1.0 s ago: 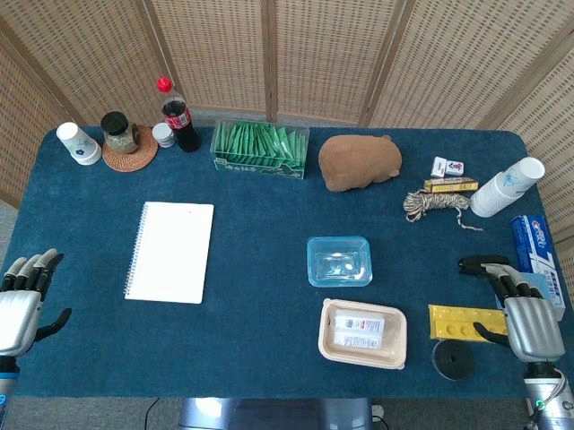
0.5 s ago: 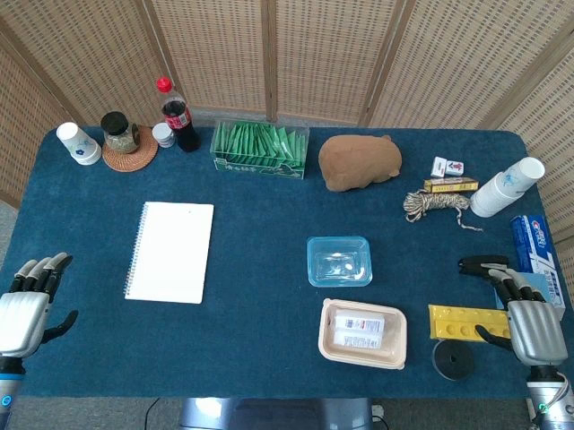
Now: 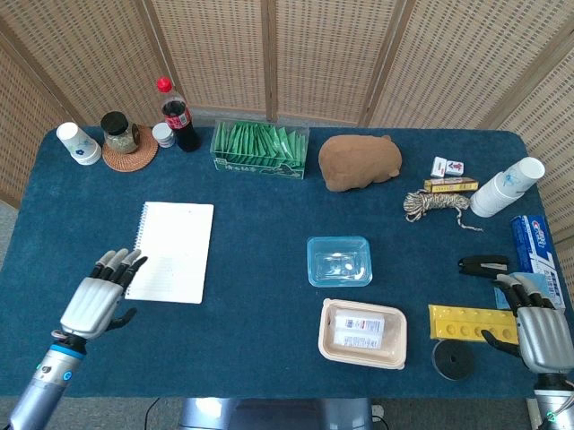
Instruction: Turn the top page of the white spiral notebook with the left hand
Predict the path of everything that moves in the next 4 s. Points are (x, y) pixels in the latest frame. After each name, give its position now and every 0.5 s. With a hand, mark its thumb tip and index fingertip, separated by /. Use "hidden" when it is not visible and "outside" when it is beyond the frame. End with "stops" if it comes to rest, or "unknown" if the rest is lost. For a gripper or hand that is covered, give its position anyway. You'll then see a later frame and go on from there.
white spiral notebook: (170, 252) (170, 252) (170, 252) (170, 251) (169, 248) (166, 242) (163, 237) (129, 239) (131, 244)
left robot hand: (135, 310)/(147, 258) (170, 310)/(186, 261) (184, 308)/(201, 260) (190, 307)/(206, 258) (192, 299)/(203, 250) (188, 286)/(192, 241) (152, 275)/(135, 225) (63, 292)/(27, 252) (40, 311)/(18, 264)
right robot hand: (483, 331)/(492, 281) (491, 335)/(501, 286) (500, 339)/(513, 289) (503, 340)/(519, 288) (505, 340)/(521, 288) (509, 339)/(528, 288) (518, 339)/(541, 288) (503, 331)/(524, 278) (489, 328)/(503, 275)

